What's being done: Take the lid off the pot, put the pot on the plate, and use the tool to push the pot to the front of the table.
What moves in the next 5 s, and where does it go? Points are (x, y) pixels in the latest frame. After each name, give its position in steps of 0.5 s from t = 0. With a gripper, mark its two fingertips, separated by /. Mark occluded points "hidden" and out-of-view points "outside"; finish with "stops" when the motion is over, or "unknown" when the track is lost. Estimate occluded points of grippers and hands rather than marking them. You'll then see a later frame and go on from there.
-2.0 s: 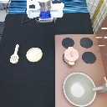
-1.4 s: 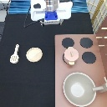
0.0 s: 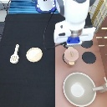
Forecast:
pink pot lid: (71, 54) (71, 54) (71, 54) (71, 54) (71, 54) (73, 53) (75, 48) (76, 39) (75, 34) (72, 34) (70, 37)
gripper: (65, 45)/(79, 44) (65, 53)/(78, 52) (66, 55)/(78, 54) (66, 55)/(78, 54) (68, 55)/(74, 55) (71, 55)/(72, 55) (75, 49)/(77, 49) (77, 39)/(78, 39) (75, 34)/(76, 34) (71, 34)/(72, 34) (69, 37)/(70, 37)

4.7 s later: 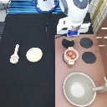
pink pot lid: (71, 35) (69, 39) (69, 41) (68, 42) (68, 42) (68, 42) (68, 42) hidden hidden hidden hidden
gripper: (70, 35)/(71, 35) (69, 39)/(70, 39) (68, 42)/(69, 42) (67, 41)/(72, 41) (65, 38)/(77, 37) (64, 40)/(77, 39) (63, 45)/(76, 45) (59, 50)/(71, 50) (58, 52)/(70, 52) (58, 55)/(70, 55) (59, 57)/(70, 57)

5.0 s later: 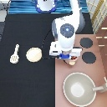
pink pot with cream handles: (71, 57) (71, 57) (71, 57) (71, 57) (71, 56) (70, 54) (68, 54) (62, 54) (55, 54) (48, 53) (44, 52)
gripper: (59, 57)/(70, 57) (59, 57)/(70, 57) (63, 56)/(66, 56) (64, 56)/(65, 56) (63, 55)/(65, 55) (62, 52)/(64, 52) (59, 52)/(61, 52) (53, 52)/(55, 53) (46, 52)/(48, 52) (39, 51)/(41, 51) (34, 49)/(37, 49)

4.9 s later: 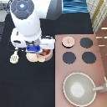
pink pot with cream handles: (44, 52) (40, 51) (35, 49) (32, 49) (31, 52) (33, 53) (34, 52) (32, 52) (34, 52) stops
gripper: (35, 50)/(37, 50) (30, 49)/(32, 49) (24, 47)/(27, 47) (22, 46)/(24, 46) (23, 49)/(25, 49) (26, 52)/(28, 52) (28, 50)/(30, 50) (24, 50)/(26, 50) (27, 51)/(29, 51) (24, 51)/(29, 51) (17, 47)/(28, 47)

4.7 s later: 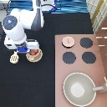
cream slotted spatula: (15, 55) (15, 55) (15, 55) (15, 55) (15, 55) (15, 55) (15, 55) (14, 54) (12, 47) (17, 41) (27, 41)
gripper: (22, 50)/(30, 51) (12, 45)/(25, 45) (2, 42)/(15, 42) (1, 43)/(13, 44) (7, 48)/(17, 48) (11, 50)/(21, 50) (12, 50)/(19, 50) (14, 49)/(16, 49) (12, 42)/(14, 42) (15, 36)/(18, 36) (26, 36)/(29, 36)

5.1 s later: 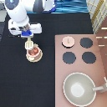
pink pot with cream handles: (34, 52) (34, 52) (34, 52) (34, 52) (34, 52) (33, 58) (31, 67) (30, 75) (30, 83) (29, 89) (28, 93)
cream round plate: (34, 55) (34, 55) (34, 55) (34, 55) (34, 55) (34, 60) (32, 69) (32, 77) (31, 84) (30, 90) (30, 94)
cream slotted spatula: (29, 41) (35, 39) (38, 37) (37, 35) (35, 37) (34, 44) (32, 52) (32, 59) (32, 66) (30, 70) (28, 73)
gripper: (28, 36)/(31, 36) (33, 34)/(36, 34) (37, 33)/(39, 32) (36, 28)/(38, 28) (34, 30)/(36, 30) (32, 39)/(34, 39) (31, 48)/(33, 48) (31, 55)/(33, 55) (31, 61)/(33, 61) (29, 65)/(32, 65) (27, 69)/(30, 69)

